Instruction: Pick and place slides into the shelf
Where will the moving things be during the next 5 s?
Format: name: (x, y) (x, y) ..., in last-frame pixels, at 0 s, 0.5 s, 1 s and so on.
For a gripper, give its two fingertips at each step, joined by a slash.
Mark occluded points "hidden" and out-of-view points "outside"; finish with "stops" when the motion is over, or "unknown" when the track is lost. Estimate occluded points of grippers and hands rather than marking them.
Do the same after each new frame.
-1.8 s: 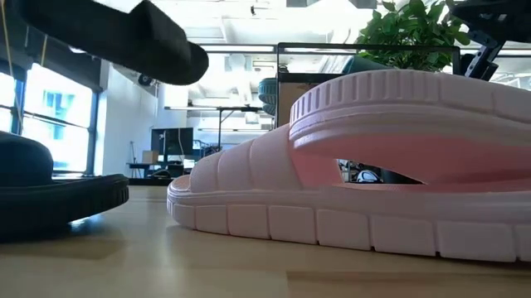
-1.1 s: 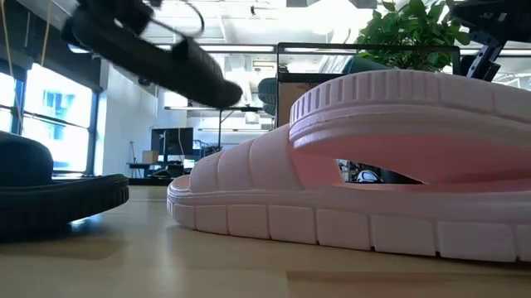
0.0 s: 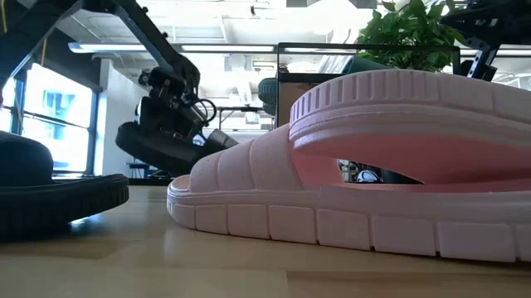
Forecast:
black slide sandal: (184, 154) (183, 153) (207, 159) (203, 163) (209, 170) (212, 174) (215, 175) (222, 175) (230, 175) (242, 173) (243, 175)
robot's left gripper: (143, 139)/(145, 134) (142, 140)/(143, 135) (171, 150)/(172, 145) (166, 166)/(167, 156) (180, 183)/(179, 164) (199, 189)/(195, 179) (199, 189)/(197, 188) (200, 190)/(199, 188) (213, 184)/(212, 183) (227, 174)/(226, 172) (227, 173)/(221, 163)

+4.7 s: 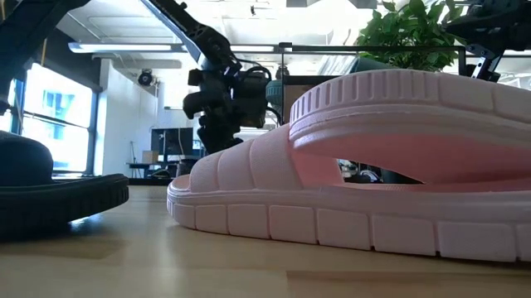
black slide sandal: (244, 172) (242, 176) (242, 176) (242, 176) (248, 176) (253, 175) (261, 175) (278, 175) (299, 175) (315, 175) (315, 175)
robot's left gripper: (228, 174)/(226, 171) (213, 174)/(205, 162) (194, 137)/(189, 130) (160, 151)/(160, 151) (175, 169)/(174, 168) (181, 185)/(181, 185) (209, 174)/(209, 174) (214, 170)/(214, 170) (233, 175)/(233, 175) (247, 171)/(247, 171) (248, 171)/(248, 171)
robot's right gripper: (445, 40)/(445, 40) (442, 43)/(442, 43) (451, 60)/(451, 60) (468, 92)/(468, 92) (464, 105)/(464, 105) (448, 108)/(448, 108) (443, 110)/(443, 110) (444, 111)/(444, 111) (444, 111)/(444, 111) (446, 112)/(446, 112) (455, 150)/(455, 150)

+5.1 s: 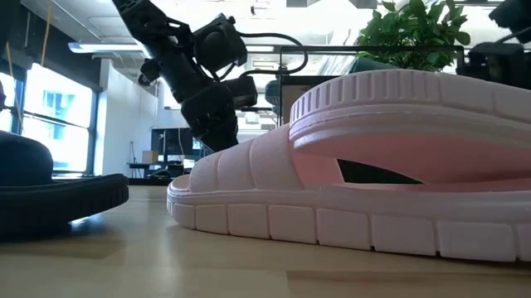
black slide sandal: (315, 175) (315, 175) (315, 175) (315, 175) (315, 175) (315, 175) (315, 175) (315, 175) (321, 175) (326, 175) (333, 175)
green slide sandal: (344, 85) (344, 85) (344, 85) (340, 85) (344, 83) (348, 80) (348, 80) (348, 79) (348, 79) (351, 77) (354, 75)
robot's left gripper: (248, 171)/(248, 171) (248, 171)/(248, 171) (248, 171)/(248, 171) (248, 171)/(248, 171) (260, 162)/(260, 162) (261, 161)/(261, 161) (224, 150)/(224, 150) (215, 172)/(215, 172) (234, 186)/(234, 186) (238, 186)/(238, 186) (244, 182)/(244, 182)
robot's right gripper: (457, 155)/(457, 155) (443, 166)/(443, 166) (428, 168)/(428, 168) (424, 188)/(424, 188) (423, 187)/(423, 187) (428, 189)/(428, 189) (428, 187)/(428, 187) (427, 186)/(427, 186) (426, 186)/(426, 186) (427, 187)/(427, 187) (427, 178)/(427, 178)

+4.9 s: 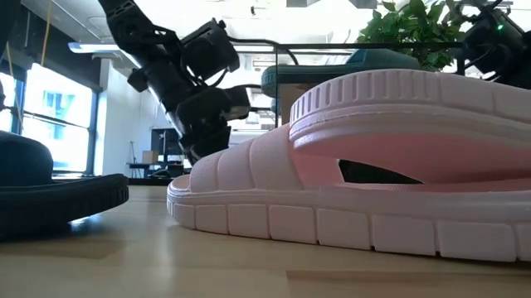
black slide sandal: (330, 175) (339, 175) (340, 175) (340, 175) (340, 175) (340, 175) (340, 175) (342, 175) (346, 175) (349, 175) (352, 175)
robot's left gripper: (241, 184)/(241, 184) (245, 182)/(245, 182) (243, 184)/(243, 184) (243, 184)/(243, 184) (244, 183)/(244, 183) (249, 180)/(249, 180) (249, 180)/(249, 180) (258, 190)/(258, 190) (258, 191)/(258, 191) (258, 190)/(258, 190) (262, 171)/(262, 171)
robot's right gripper: (426, 181)/(426, 181) (442, 185)/(442, 185) (441, 188)/(441, 188) (449, 189)/(449, 189) (449, 188)/(449, 188) (448, 187)/(448, 187) (448, 187)/(448, 187) (451, 188)/(451, 188) (447, 187)/(447, 187) (447, 187)/(447, 187) (452, 178)/(452, 178)

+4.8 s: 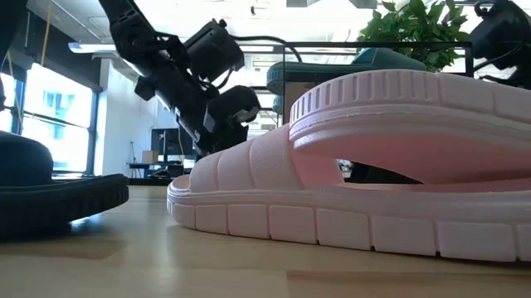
green slide sandal: (361, 74) (361, 74) (361, 74) (359, 74) (357, 73) (355, 75) (348, 80) (348, 80) (349, 81) (351, 81) (354, 82)
robot's left gripper: (262, 183)/(262, 183) (246, 164)/(246, 164) (249, 102)/(249, 102) (259, 87)/(259, 87) (262, 78)/(262, 78) (264, 85)/(264, 85) (263, 93)/(263, 93) (259, 94)/(260, 94) (252, 95)/(252, 95) (263, 93)/(263, 93) (270, 98)/(270, 98)
robot's right gripper: (453, 188)/(453, 188) (458, 167)/(458, 167) (451, 109)/(451, 109) (447, 96)/(447, 96) (441, 101)/(441, 101) (442, 101)/(442, 101) (438, 99)/(438, 99) (441, 97)/(441, 97) stops

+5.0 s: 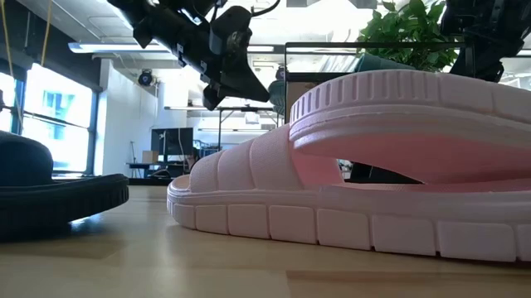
black slide sandal: (37, 189) (37, 189) (37, 189) (37, 189) (37, 189) (37, 189) (38, 188) (47, 182) (74, 144) (124, 66) (162, 97)
robot's left gripper: (270, 98)/(270, 98) (246, 75)/(246, 75) (132, 36)/(132, 36) outside outside outside outside outside (79, 62)/(80, 60) (156, 22)/(156, 22) (176, 81)/(176, 81)
robot's right gripper: (445, 97)/(445, 97) (449, 93)/(449, 93) (465, 85)/(465, 85) (471, 83)/(471, 83) (470, 82)/(470, 82) (472, 80)/(472, 80) (472, 80)/(472, 80) (472, 80)/(472, 80) (472, 80)/(472, 80) (472, 80)/(472, 80) (468, 79)/(468, 79)

